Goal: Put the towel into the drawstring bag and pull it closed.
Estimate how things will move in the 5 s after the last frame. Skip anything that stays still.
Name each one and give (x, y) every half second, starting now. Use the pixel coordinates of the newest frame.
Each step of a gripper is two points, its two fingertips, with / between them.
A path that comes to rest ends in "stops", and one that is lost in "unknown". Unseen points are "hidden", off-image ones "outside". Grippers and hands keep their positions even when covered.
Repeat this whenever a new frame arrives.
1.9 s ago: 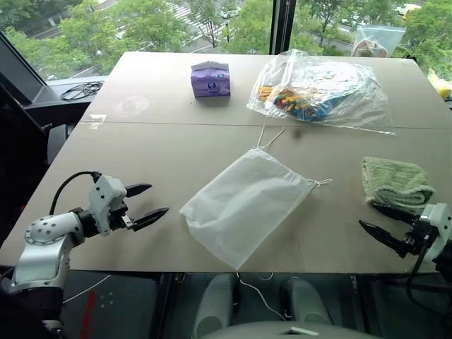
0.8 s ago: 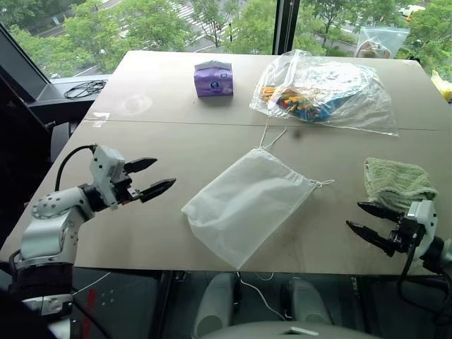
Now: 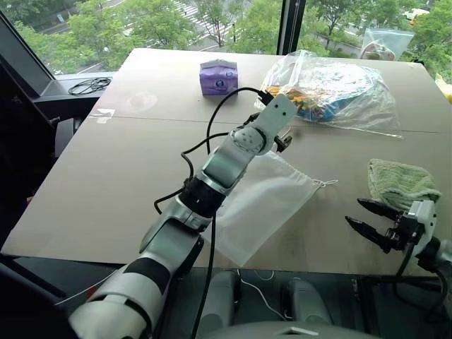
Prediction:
white drawstring bag: (248, 204) (248, 204) (248, 204) (248, 204) (224, 173) (209, 153) (207, 151) (209, 150) (205, 147) (201, 144) (196, 142)
left gripper: (268, 127)/(290, 139) (300, 169)/(316, 192) (331, 211)/(341, 244) (328, 233)/(350, 258) (254, 212)/(277, 234) (190, 183)/(217, 198) (144, 170)/(175, 176) (117, 155)/(153, 153) (159, 146)/(191, 150) (201, 138)/(229, 148) (228, 134)/(249, 147)
right gripper: (357, 199)/(345, 217) (358, 199)/(346, 216) (360, 199)/(348, 216) (363, 207)/(352, 224) (362, 196)/(351, 213) (360, 190)/(350, 207) (357, 189)/(348, 206) (355, 188)/(346, 205) (356, 186)/(346, 203) stops

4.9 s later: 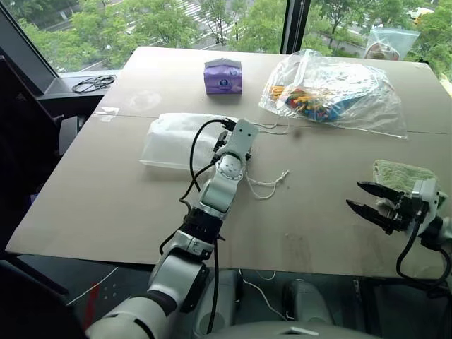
white drawstring bag: (196, 142) (196, 143) (196, 143) (191, 145) (188, 149) (189, 148) (192, 145) (194, 141) (195, 128) (198, 121) (200, 114)
left gripper: (227, 133)/(249, 146) (231, 139)/(246, 149) (235, 146)/(243, 152) (232, 142)/(237, 145) (226, 145)/(230, 146) (222, 150)/(225, 151) (218, 156)/(221, 157) (215, 161)/(218, 163) (206, 124)/(209, 126) (206, 112)/(209, 114) (207, 100)/(210, 102)
right gripper: (357, 183)/(346, 201) (356, 181)/(345, 199) (355, 179)/(345, 198) (356, 181)/(345, 198) (357, 182)/(346, 200) (356, 180)/(345, 198) (355, 178)/(345, 196) (354, 176)/(344, 194) (364, 175)/(352, 195) (378, 174)/(362, 197) (391, 174)/(372, 200)

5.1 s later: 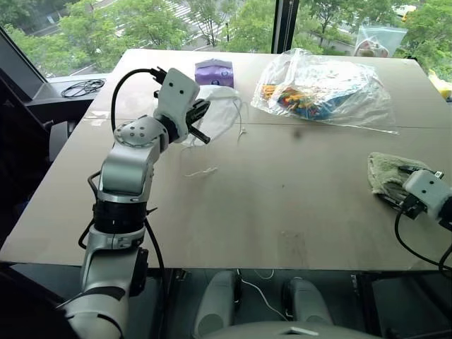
white drawstring bag: (200, 114) (205, 117) (210, 120) (221, 122) (233, 126) (238, 134) (232, 107) (237, 112) (233, 107) (234, 107) (240, 125)
folded green towel: (399, 179) (394, 173) (389, 166) (328, 159) (266, 157) (254, 157) (251, 142) (252, 140) hidden hidden (246, 138)
left gripper: (208, 100)/(210, 102) (214, 103)/(217, 105) (220, 105)/(223, 107) (230, 107)/(232, 109) (241, 110)/(242, 112) (244, 122)/(245, 124) (244, 130)/(246, 132) (250, 128)/(251, 130) (255, 125)/(256, 127) (260, 121)/(261, 124) (257, 116)/(259, 118)
right gripper: (398, 167)/(376, 194) (392, 170)/(379, 185) (386, 172)/(382, 177) (327, 168)/(325, 171) (268, 163)/(267, 165) (257, 162)/(256, 164) (255, 146)/(254, 148) (251, 147)/(250, 149) (240, 135)/(238, 138) (242, 124)/(236, 129) (247, 121)/(234, 134)

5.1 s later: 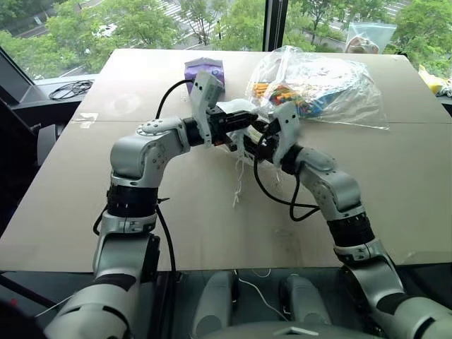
white drawstring bag: (242, 129) (242, 129) (243, 128) (245, 126) (244, 127) (237, 129) (232, 129) (232, 130) (234, 129) stops
folded green towel: (246, 138) (247, 138) (249, 136) (250, 134) (249, 137) (246, 143) (242, 143) (240, 143) (239, 143) stops
left gripper: (256, 114)/(258, 117) (253, 111)/(254, 113) (253, 111)/(255, 113) (255, 111)/(256, 113) (256, 114)/(257, 116) (245, 119)/(255, 130) (205, 148)/(215, 160) (214, 167)/(224, 181) (192, 155)/(201, 163) (171, 142)/(178, 145) (160, 136)/(165, 138)
right gripper: (247, 120)/(233, 135) (274, 136)/(261, 154) (281, 152)/(272, 165) (281, 153)/(276, 159) (305, 120)/(302, 121) (324, 104)/(321, 106) (320, 107)/(318, 109) (316, 110)/(313, 111) (313, 112)/(311, 114) (311, 114)/(308, 116) (314, 112)/(312, 113)

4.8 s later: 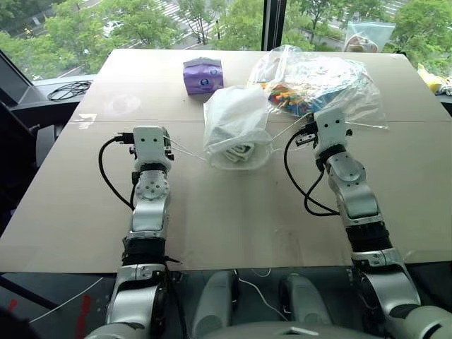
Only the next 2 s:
white drawstring bag: (237, 128) (237, 127) (237, 126) (238, 102) (241, 103)
folded green towel: (236, 141) (237, 141) (238, 141) (239, 108) hidden
left gripper: (158, 132)/(165, 133) (162, 143)/(167, 144) (165, 151)/(167, 152) (94, 116)/(97, 116) (73, 105)/(76, 105)
right gripper: (313, 112)/(310, 114) (317, 111)/(314, 112) (320, 109)/(317, 111) (373, 88)/(370, 90) (410, 95)/(408, 97)

